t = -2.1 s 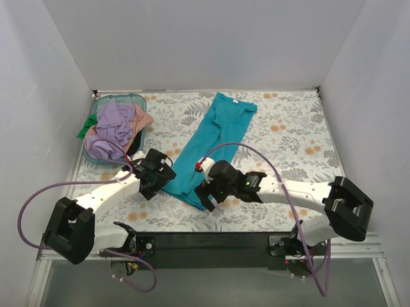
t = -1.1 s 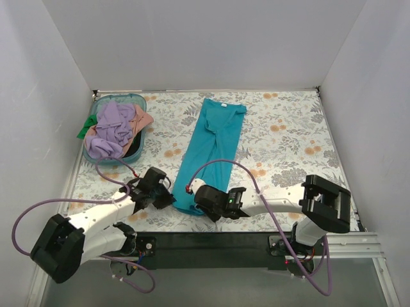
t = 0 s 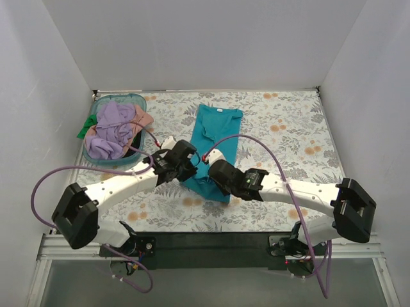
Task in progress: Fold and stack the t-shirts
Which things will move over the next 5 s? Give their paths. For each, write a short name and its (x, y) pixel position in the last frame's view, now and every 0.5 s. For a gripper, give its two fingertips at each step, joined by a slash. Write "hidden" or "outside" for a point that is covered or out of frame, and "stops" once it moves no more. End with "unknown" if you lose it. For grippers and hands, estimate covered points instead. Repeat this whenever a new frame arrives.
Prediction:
teal t-shirt: (213, 154) (212, 146) (212, 141) (211, 138) (211, 134) (211, 134) (211, 134) (211, 140) (214, 164) (215, 178) (215, 178)
robot's left gripper: (193, 172)/(195, 171) (192, 150)/(194, 149) (195, 138)/(196, 137) (186, 138)/(201, 126) (169, 147)/(187, 134) (172, 150)/(190, 138) (177, 137)/(194, 130) (183, 149)/(198, 141) (185, 195)/(201, 187) (176, 193)/(194, 184) (183, 186)/(189, 183)
robot's right gripper: (223, 182)/(223, 182) (229, 155)/(229, 155) (230, 143)/(230, 143) (224, 141)/(238, 132) (219, 155)/(235, 144) (215, 156)/(232, 148) (219, 139)/(233, 137) (217, 148)/(229, 146) (223, 186)/(236, 181) (227, 187)/(239, 183) (230, 182)/(234, 181)

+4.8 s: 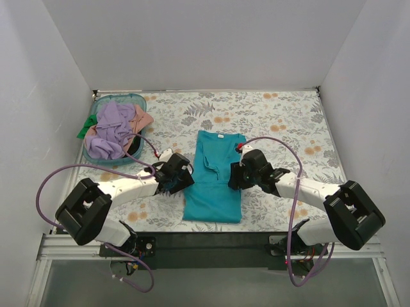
teal t-shirt: (215, 178) (215, 178) (215, 178) (217, 178) (216, 178) (216, 178) (217, 178) (217, 178) (218, 168) (218, 160) (214, 153)
robot's left gripper: (181, 187)/(192, 182) (186, 185)/(187, 184) (192, 178)/(194, 177) (193, 177)/(197, 175) (178, 178)/(198, 168) (176, 215)/(190, 207) (187, 218)/(188, 218) (189, 217)/(190, 217) (196, 181)/(197, 180) (190, 153)/(191, 152) (192, 129)/(193, 129)
robot's right gripper: (228, 184)/(237, 182) (232, 182)/(232, 182) (233, 175)/(233, 175) (240, 184)/(241, 184) (228, 177)/(246, 172) (228, 221)/(243, 214) (235, 221)/(240, 220) (236, 221)/(236, 221) (238, 189)/(238, 189) (238, 168)/(238, 168) (238, 149)/(238, 149)

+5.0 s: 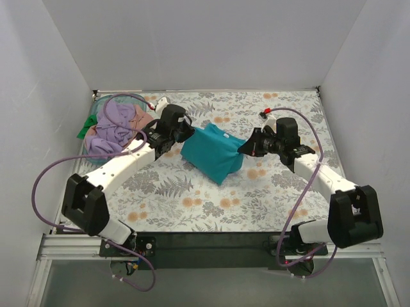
teal t-shirt: (214, 153) (215, 149) (214, 151) (215, 176) (216, 193) (215, 193) (213, 192) (212, 188) (212, 183) (211, 179) (209, 177)
robot's left gripper: (192, 129)/(193, 129) (198, 119)/(215, 109) (190, 152)/(207, 142) (196, 193)/(214, 184) (177, 196)/(197, 185) (175, 187)/(189, 178) (187, 180)/(188, 180) (189, 164)/(191, 163) (195, 156)/(196, 155) (195, 153)/(201, 151) (182, 143)/(202, 135)
robot's right gripper: (238, 149)/(238, 149) (239, 131)/(251, 134) (218, 150)/(231, 148) (218, 184)/(232, 180) (227, 182)/(243, 177) (227, 184)/(244, 182) (231, 183)/(231, 183) (231, 178)/(231, 178) (235, 186)/(235, 186) (234, 180)/(234, 180) (229, 172)/(243, 173)

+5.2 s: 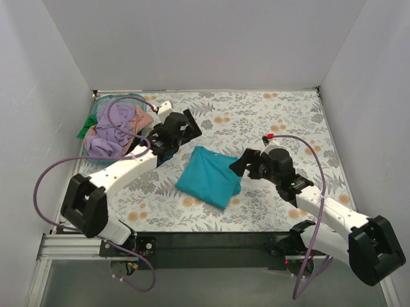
teal t-shirt: (209, 177) (208, 176) (208, 176) (223, 176) (256, 176) (268, 167) (277, 158) (285, 146) (289, 126) (288, 115) (289, 112)
robot's left gripper: (177, 137)/(197, 127) (156, 183)/(174, 169) (154, 188)/(171, 172) (152, 187)/(169, 172) (152, 183)/(170, 168) (151, 181)/(168, 167) (149, 181)/(167, 167) (149, 181)/(166, 166) (148, 181)/(165, 166) (148, 178)/(166, 162) (148, 175)/(167, 159)
robot's right gripper: (230, 166)/(246, 167) (224, 179)/(243, 181) (225, 177)/(231, 178) (241, 176)/(241, 176) (276, 179)/(276, 179) (285, 164)/(285, 164) (296, 156)/(296, 156) (299, 145)/(299, 145) (305, 123)/(305, 123) (304, 110)/(304, 110) (298, 107)/(317, 104)

